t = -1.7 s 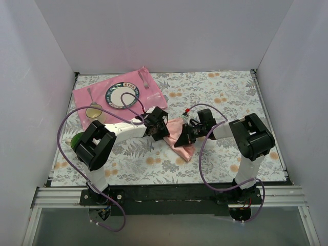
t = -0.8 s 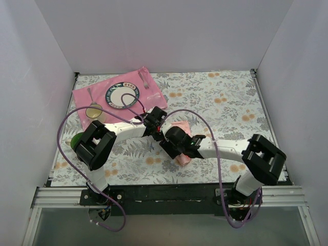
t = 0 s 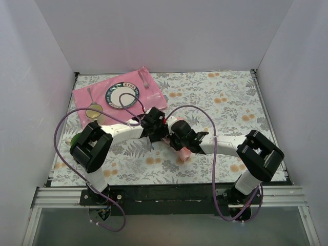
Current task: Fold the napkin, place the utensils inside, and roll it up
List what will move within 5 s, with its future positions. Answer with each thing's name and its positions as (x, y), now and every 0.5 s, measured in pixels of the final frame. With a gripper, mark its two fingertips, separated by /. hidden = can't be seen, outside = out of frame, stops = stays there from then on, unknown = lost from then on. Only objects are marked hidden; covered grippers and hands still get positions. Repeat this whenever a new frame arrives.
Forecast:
robot's left gripper: (160, 139)/(170, 136) (153, 136)/(165, 132) (157, 137)/(168, 134) (159, 140)/(168, 135) (164, 136)/(167, 135) (163, 136)/(166, 135) (164, 138)/(167, 136) (165, 138)/(168, 137) (164, 138)/(167, 137) (157, 139)/(168, 134) (150, 138)/(165, 131)
robot's right gripper: (172, 144)/(172, 143) (172, 145)/(173, 145) (174, 147)/(174, 147) (174, 147)/(175, 147) (175, 145)/(177, 145) (175, 150)/(184, 143) (173, 147)/(182, 139) (168, 154)/(175, 145) (173, 147)/(174, 146) (169, 144)/(169, 144) (169, 145)/(169, 145)

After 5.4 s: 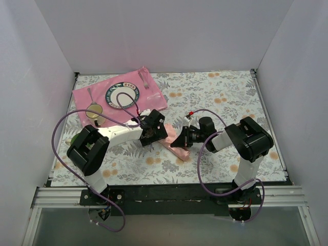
salmon-pink napkin: (173, 141) (173, 143) (173, 142) (172, 142) (172, 142) (169, 141) (173, 141) (173, 143) (171, 144) (168, 146) (164, 145)
robot's left gripper: (149, 143)/(163, 137) (151, 139)/(160, 135) (154, 137)/(158, 136) (154, 135)/(157, 134) (154, 135)/(159, 133) (142, 133)/(155, 128) (148, 137)/(160, 133) (161, 132)/(167, 130) (163, 134)/(168, 131) (161, 135)/(167, 133) (153, 132)/(162, 126)
robot's right gripper: (171, 145)/(171, 145) (174, 146)/(174, 146) (174, 146)/(175, 146) (165, 148)/(172, 138) (166, 146)/(169, 142) (165, 144)/(166, 143) (166, 142)/(167, 142) (166, 144)/(167, 144) (168, 143)/(173, 141) (167, 148)/(175, 138) (166, 151)/(172, 140)

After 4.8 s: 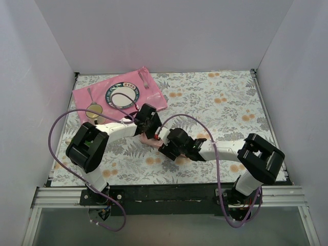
salmon-pink napkin: (165, 147) (163, 143) (167, 141) (169, 142) (170, 146) (170, 148) (169, 148) (169, 148) (170, 149) (172, 145) (175, 146)
robot's left gripper: (157, 135)/(165, 131) (148, 127)/(158, 121) (147, 138)/(157, 131) (152, 141)/(162, 134) (158, 136)/(164, 133) (161, 134)/(165, 132) (160, 135)/(163, 133) (160, 136)/(163, 134) (161, 137)/(164, 135) (152, 132)/(162, 128) (163, 131)/(169, 128)
robot's right gripper: (167, 152)/(173, 141) (166, 145)/(168, 141) (165, 143)/(167, 141) (166, 142)/(167, 141) (167, 146)/(168, 146) (169, 141)/(177, 137) (161, 142)/(171, 135) (161, 145)/(170, 139) (164, 144)/(167, 143) (168, 144)/(169, 143) (171, 145)/(172, 145)

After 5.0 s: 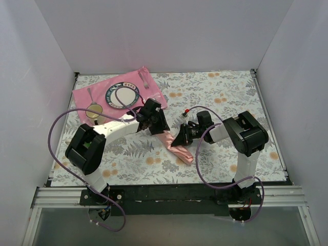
robot's left gripper: (163, 132)/(169, 129) (163, 134)/(169, 132) (164, 134)/(170, 132) (164, 134)/(170, 132) (163, 134)/(171, 131) (160, 129)/(168, 125) (164, 127)/(171, 123) (167, 132)/(173, 129) (166, 135)/(172, 132) (164, 138)/(171, 135) (162, 137)/(170, 133)
robot's right gripper: (171, 145)/(172, 145) (173, 143)/(174, 143) (169, 143)/(177, 134) (171, 148)/(178, 138) (172, 144)/(176, 140) (172, 141)/(175, 139) (174, 141)/(176, 140) (174, 141)/(176, 140) (175, 142)/(177, 142) (174, 141)/(180, 140) (174, 141)/(182, 137)

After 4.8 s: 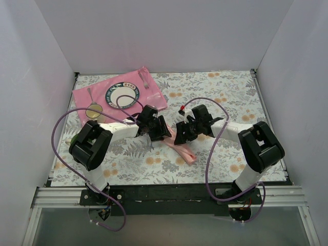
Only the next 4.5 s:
salmon-pink napkin: (179, 146) (177, 143) (176, 142) (177, 142) (198, 139) (223, 147) (231, 152) (235, 152) stops
robot's left gripper: (163, 139)/(171, 135) (151, 123)/(161, 118) (140, 129)/(149, 123) (139, 127)/(148, 121) (143, 125)/(152, 119) (146, 123)/(154, 119) (148, 126)/(155, 121) (149, 126)/(156, 121) (153, 126)/(161, 121) (161, 113)/(169, 113)
robot's right gripper: (174, 143)/(181, 140) (168, 137)/(177, 131) (166, 138)/(175, 132) (169, 135)/(175, 132) (200, 126)/(206, 128) (236, 140)/(239, 145) (246, 144)/(251, 157) (247, 137)/(259, 152) (237, 121)/(255, 128) (225, 102)/(244, 103)

